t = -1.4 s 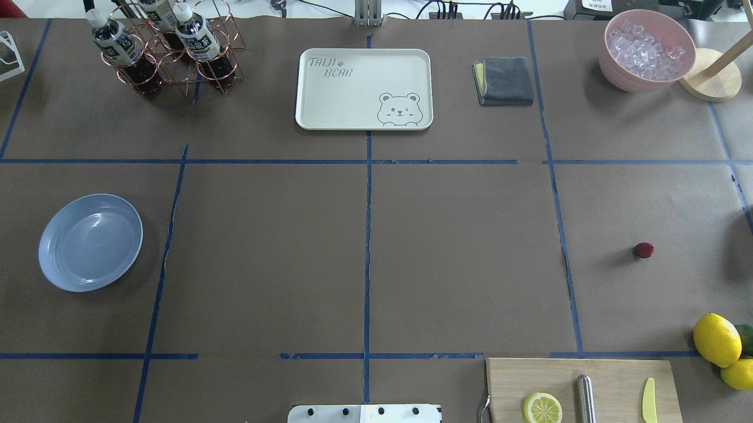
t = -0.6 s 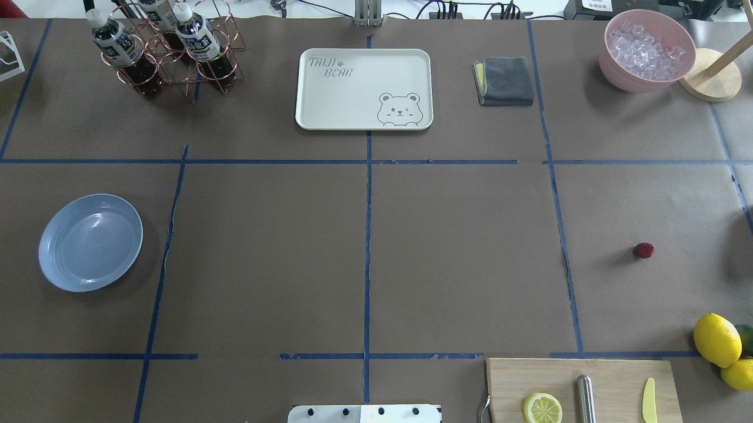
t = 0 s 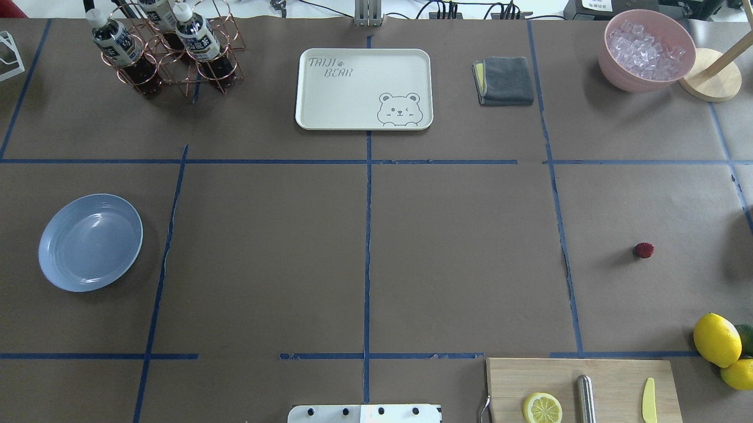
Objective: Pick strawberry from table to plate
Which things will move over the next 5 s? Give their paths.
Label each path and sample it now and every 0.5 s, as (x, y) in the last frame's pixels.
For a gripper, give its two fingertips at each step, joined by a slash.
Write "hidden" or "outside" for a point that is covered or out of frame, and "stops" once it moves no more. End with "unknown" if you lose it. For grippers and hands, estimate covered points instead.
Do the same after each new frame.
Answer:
blue plate: (91, 242) (91, 242) (91, 242) (103, 238) (174, 214) (245, 189) (336, 222) (363, 241) (367, 247) stops
robot's left gripper: outside (30, 163)/(58, 179) (58, 213)/(81, 219) (71, 227)/(78, 229) (100, 216)/(102, 216) (197, 169)/(199, 170) (311, 207)/(313, 208) (329, 227)/(331, 227) (328, 228)/(337, 230) (255, 180)/(292, 192) (40, 78)/(82, 101)
robot's right gripper: outside outside outside outside outside outside outside outside outside outside (752, 132)/outside

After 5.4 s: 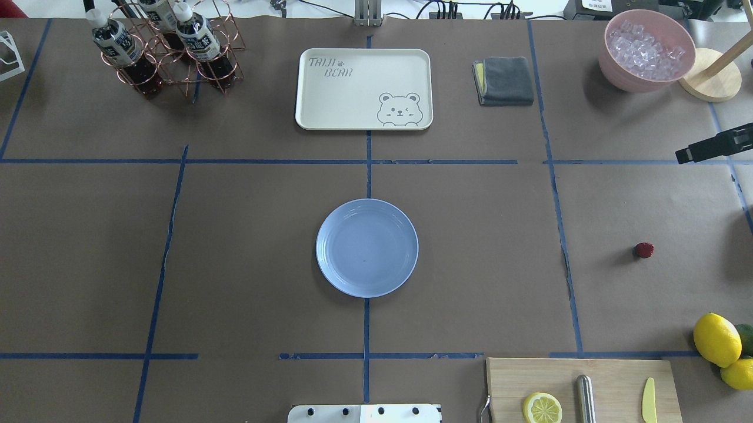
red strawberry: (644, 250) (644, 250) (644, 250) (644, 250) (644, 250) (644, 250) hidden (572, 228) hidden hidden hidden
robot's right gripper: (696, 155)/(741, 142) (638, 191)/(684, 179) (625, 225)/(672, 213) (637, 239)/(681, 226) (648, 246)/(686, 234) (647, 250)/(679, 240) (644, 254)/(659, 249) (567, 224)/(583, 221) (437, 223)/(454, 221) (368, 239)/(385, 238) (364, 243)/(379, 242)

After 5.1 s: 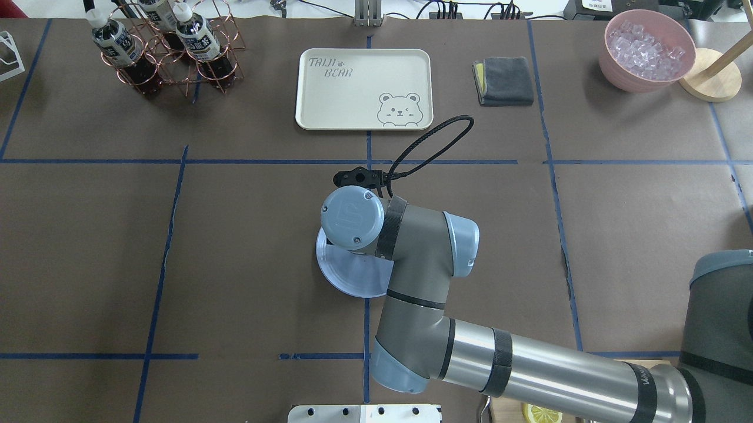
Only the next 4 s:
robot's right gripper: (365, 243)/(380, 242) (357, 229)/(387, 229) (443, 161)/(493, 155) (659, 102)/(708, 82) outside outside outside stops

